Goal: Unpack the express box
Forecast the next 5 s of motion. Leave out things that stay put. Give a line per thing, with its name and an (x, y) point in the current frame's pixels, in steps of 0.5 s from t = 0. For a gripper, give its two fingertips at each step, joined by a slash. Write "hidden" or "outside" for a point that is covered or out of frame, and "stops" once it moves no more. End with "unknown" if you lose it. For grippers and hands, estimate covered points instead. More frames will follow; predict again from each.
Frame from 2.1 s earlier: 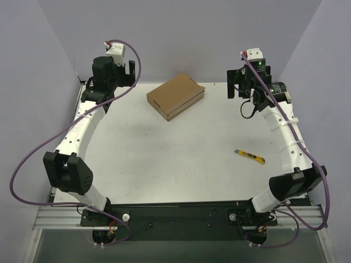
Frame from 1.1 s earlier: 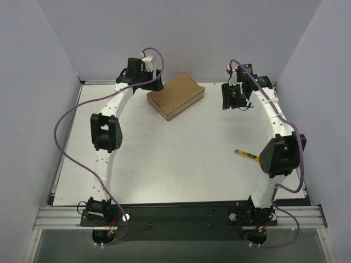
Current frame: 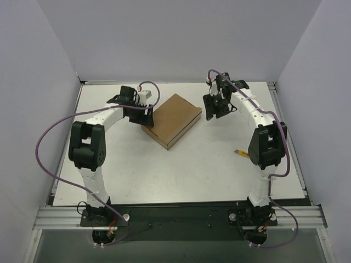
brown cardboard box: (172, 121) (172, 131) (171, 130) (173, 129) (175, 129) stops
yellow utility knife: (250, 157) (250, 157) (250, 157) (250, 157) (250, 157) (250, 157) (250, 157) (250, 157) (250, 157) (247, 156) (224, 157)
robot's left gripper: (143, 123)/(154, 125) (135, 122)/(137, 123) (142, 135)/(142, 135) (148, 148)/(149, 148) (156, 147)/(156, 147) (147, 128)/(156, 136) (144, 84)/(158, 94) (160, 92)/(171, 102) (161, 101)/(172, 110) (162, 101)/(173, 110) (156, 101)/(166, 110)
robot's right gripper: (208, 119)/(215, 118) (207, 122)/(207, 122) (197, 124)/(197, 124) (193, 115)/(193, 115) (191, 112)/(191, 112) (228, 108)/(234, 107) (249, 147)/(256, 142) (254, 159)/(258, 152) (253, 160)/(256, 153) (253, 162)/(254, 159) (221, 157)/(221, 154)

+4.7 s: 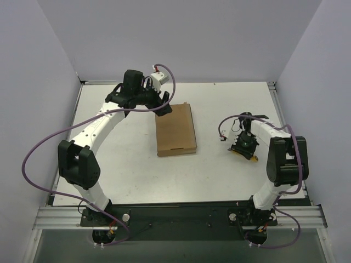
yellow utility knife: (243, 155) (210, 158) (209, 157) (209, 156) (202, 130) (191, 120) (187, 116) (186, 113) (185, 109) (184, 100) (185, 96)
robot's left gripper: (162, 101)/(172, 110) (150, 101)/(161, 109) (151, 109)/(161, 118) (150, 109)/(160, 118) (161, 106)/(169, 114) (176, 104)/(181, 110) (180, 109)/(182, 112) (179, 110)/(180, 112) (180, 109)/(180, 109) (178, 96)/(178, 96) (180, 93)/(180, 93)
robot's right gripper: (247, 159)/(248, 156) (216, 160)/(216, 153) (214, 159)/(215, 151) (209, 159)/(209, 154) (206, 139)/(206, 135) (192, 122)/(192, 119) (185, 119)/(185, 116) (184, 115)/(184, 112) (181, 113)/(184, 102) (191, 98)/(195, 93) (190, 99)/(191, 98)

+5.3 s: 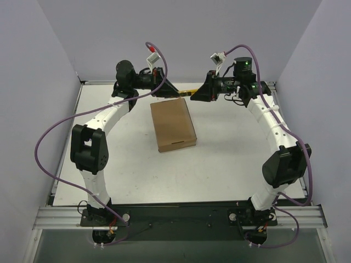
yellow utility knife: (186, 93) (186, 98) (185, 107) (184, 101) (184, 91) stops
robot's left gripper: (180, 94)/(180, 95) (176, 88)/(177, 93) (173, 102)/(174, 112) (174, 107)/(174, 108) (179, 100)/(179, 101) (181, 98)/(181, 98) stops
robot's right gripper: (191, 98)/(191, 97) (197, 97)/(197, 96) (191, 110)/(191, 108) (186, 106)/(186, 104) (192, 86)/(195, 83) (188, 88)/(190, 84) (189, 90)/(192, 84) (185, 94)/(187, 88) (181, 94)/(182, 90) stops

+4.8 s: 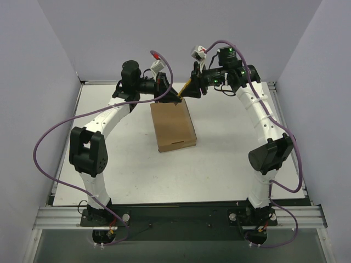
brown cardboard box: (173, 125) (173, 125) (173, 125) (173, 125) (173, 126) (172, 147) (171, 148) (171, 148) (173, 146) (179, 140) (179, 140)
yellow utility knife: (184, 89) (185, 89) (196, 98) (207, 102) (208, 103) (208, 107) (208, 108) (209, 109) (208, 110) (204, 106) (192, 99)
robot's left gripper: (182, 99)/(182, 100) (182, 97)/(181, 99) (160, 96)/(165, 100) (164, 95)/(171, 101) (165, 101)/(172, 108) (162, 121)/(169, 127) (151, 120)/(156, 128) (152, 153)/(152, 155) (161, 153)/(160, 156) (166, 141)/(166, 145) (171, 122)/(171, 122)
robot's right gripper: (179, 94)/(180, 91) (179, 92)/(180, 91) (200, 104)/(201, 103) (205, 102)/(207, 101) (204, 103)/(206, 103) (205, 108)/(206, 107) (205, 109)/(206, 108) (206, 110)/(207, 109) (205, 111)/(206, 110) (199, 106)/(200, 105) (187, 99)/(188, 99)

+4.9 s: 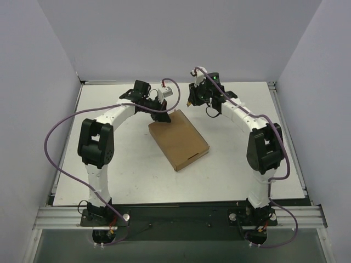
yellow utility knife: (193, 99) (185, 98) (185, 99) (184, 101) (184, 102) (185, 104) (186, 107) (190, 111) (193, 115) (196, 119) (199, 123)
robot's right gripper: (189, 100)/(190, 99) (181, 99)/(183, 98) (181, 100)/(182, 99) (180, 102)/(182, 102) (180, 104)/(182, 103) (180, 105)/(182, 104) (182, 110)/(184, 109) (186, 115)/(187, 114) (189, 119)/(191, 118) (193, 124)/(195, 123) (196, 127)/(198, 126)

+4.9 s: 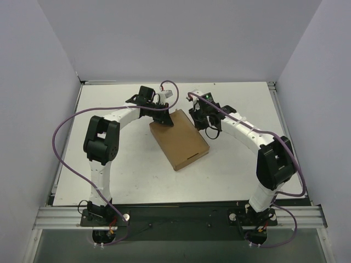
brown cardboard box: (179, 140) (179, 140) (178, 140) (176, 139) (174, 137) (174, 137) (175, 136) stops
yellow utility knife: (199, 122) (201, 126) (202, 131) (200, 129) (198, 126) (201, 130) (204, 135) (217, 122) (221, 107) (216, 100) (216, 101)
robot's left gripper: (173, 125)/(173, 125) (173, 125)/(173, 125) (173, 124)/(173, 124) (175, 122)/(175, 122) (181, 129)/(181, 129) (181, 127)/(181, 127) (182, 127)/(182, 127) (182, 123)/(182, 123) (158, 110)/(158, 110) (155, 126)/(155, 126) (157, 129)/(157, 129)
robot's right gripper: (196, 127)/(197, 126) (198, 131)/(199, 130) (199, 135)/(201, 134) (193, 128)/(195, 127) (195, 130)/(196, 128) (198, 134)/(200, 132) (201, 137)/(203, 136) (211, 129)/(212, 128) (217, 103)/(219, 103) (214, 102)/(215, 102) (213, 102)/(215, 102)

